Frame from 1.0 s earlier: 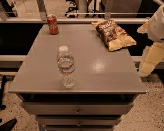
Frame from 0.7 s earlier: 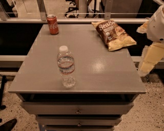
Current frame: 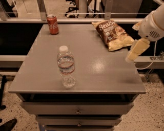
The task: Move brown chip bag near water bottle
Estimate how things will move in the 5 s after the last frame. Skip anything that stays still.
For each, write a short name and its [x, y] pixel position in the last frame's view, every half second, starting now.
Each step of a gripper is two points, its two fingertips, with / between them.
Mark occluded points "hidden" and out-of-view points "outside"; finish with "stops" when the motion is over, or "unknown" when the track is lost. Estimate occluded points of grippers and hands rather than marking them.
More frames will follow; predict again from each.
brown chip bag: [114, 35] [114, 35] [114, 35] [114, 35] [114, 35] [113, 35] [111, 33] [106, 29] [96, 27] [87, 33] [81, 43]
robot gripper: [128, 61]/[133, 28] [120, 53]/[128, 26] [112, 47]/[122, 26] [110, 46]/[125, 26] [113, 46]/[126, 29] [111, 47]/[121, 33] [110, 46]/[117, 37] [109, 40]/[112, 35] [104, 36]/[107, 30] [98, 43]/[102, 35] [94, 52]/[97, 43]

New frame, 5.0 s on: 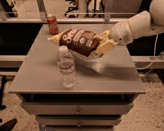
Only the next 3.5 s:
brown chip bag: [81, 43] [76, 51] [75, 55] [75, 57] [75, 58] [75, 62] stops
robot gripper: [94, 52]/[97, 43] [90, 60]/[93, 50] [88, 64]/[91, 53] [88, 66]/[91, 55] [89, 67]/[91, 56] [92, 73]/[92, 50] [95, 77]/[93, 48] [108, 71]/[107, 41]

